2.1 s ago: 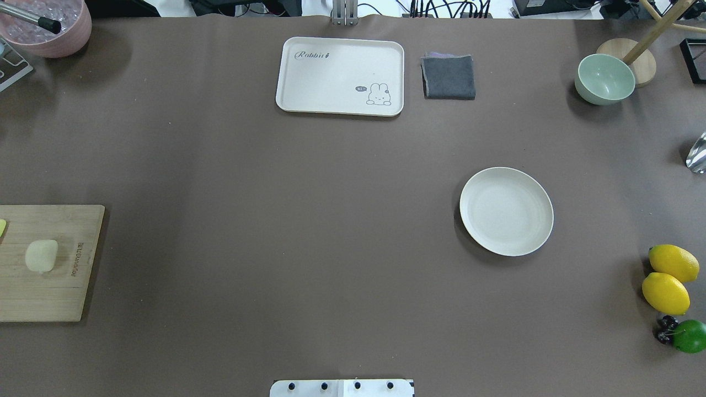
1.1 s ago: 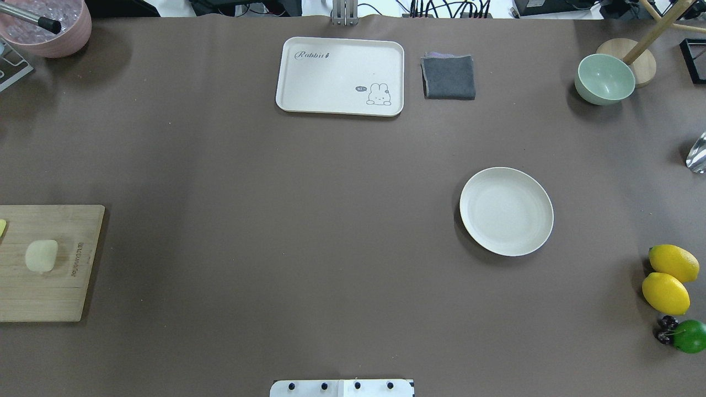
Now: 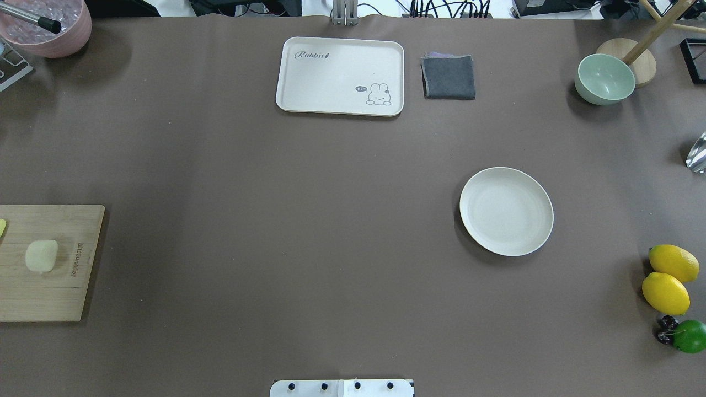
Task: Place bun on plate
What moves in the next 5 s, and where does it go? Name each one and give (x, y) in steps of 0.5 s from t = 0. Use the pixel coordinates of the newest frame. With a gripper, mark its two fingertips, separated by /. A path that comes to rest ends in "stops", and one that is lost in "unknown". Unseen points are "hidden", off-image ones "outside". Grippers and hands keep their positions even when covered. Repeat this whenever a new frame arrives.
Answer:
round white plate: (506, 212) (506, 212) (506, 212) (506, 212) (506, 212) (506, 212) (506, 214) (503, 223) (454, 193) (405, 186) (378, 187)
robot's right gripper: outside outside (678, 124)/outside (586, 155)/(624, 156) (533, 198)/(569, 199) (531, 221)/(565, 220) (540, 225)/(555, 225) (543, 221)/(546, 221) (498, 196)/(499, 196) (448, 188)/(450, 189) (410, 198)/(412, 198)

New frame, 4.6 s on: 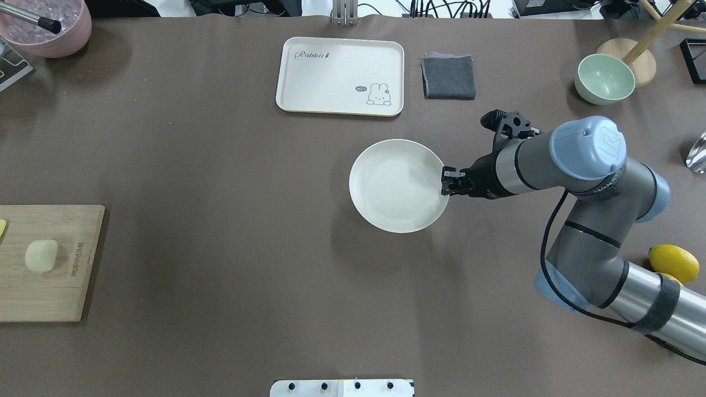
round white plate: (399, 185) (375, 187) (350, 189) stops
pale steamed bun: (42, 256) (42, 256) (42, 256) (42, 256) (42, 256) (42, 256) (42, 256) (42, 256) (43, 257) (100, 225) (188, 180)
robot's left gripper: outside outside/(0, 77) outside/(43, 96) (29, 168)/(72, 163) outside/(42, 215) (9, 235)/(47, 236) (22, 245)/(57, 247) (29, 250)/(54, 253) (37, 252)/(47, 253) (92, 222)/(98, 223) (190, 174)/(193, 174)
robot's right gripper: (443, 190)/(445, 190) (404, 198)/(406, 199) (389, 194)/(391, 195) (380, 177)/(402, 184) (384, 151)/(422, 164) (388, 148)/(425, 161) (389, 148)/(426, 161) (389, 149)/(427, 163) (389, 150)/(427, 163) (390, 146)/(427, 160) (391, 143)/(429, 157)

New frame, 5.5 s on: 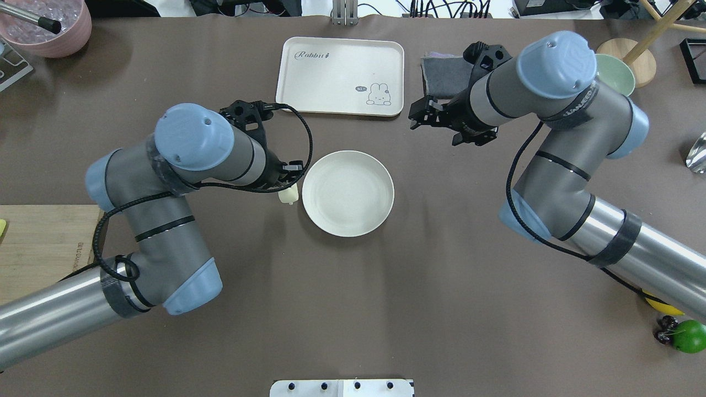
pale steamed bun: (288, 189) (342, 191) (351, 191) stops
robot's left gripper: (285, 183)/(288, 182) (338, 189)/(341, 189) (347, 197)/(352, 196) (328, 199)/(363, 193) (288, 173)/(330, 169) (232, 123)/(276, 119) (112, 98)/(159, 99) outside outside outside outside
robot's right gripper: (415, 125)/(453, 140) (499, 110)/(537, 122) (552, 107)/(590, 118) (573, 106)/(610, 118) (599, 120)/(638, 129) (660, 138)/(703, 140) outside outside outside outside outside

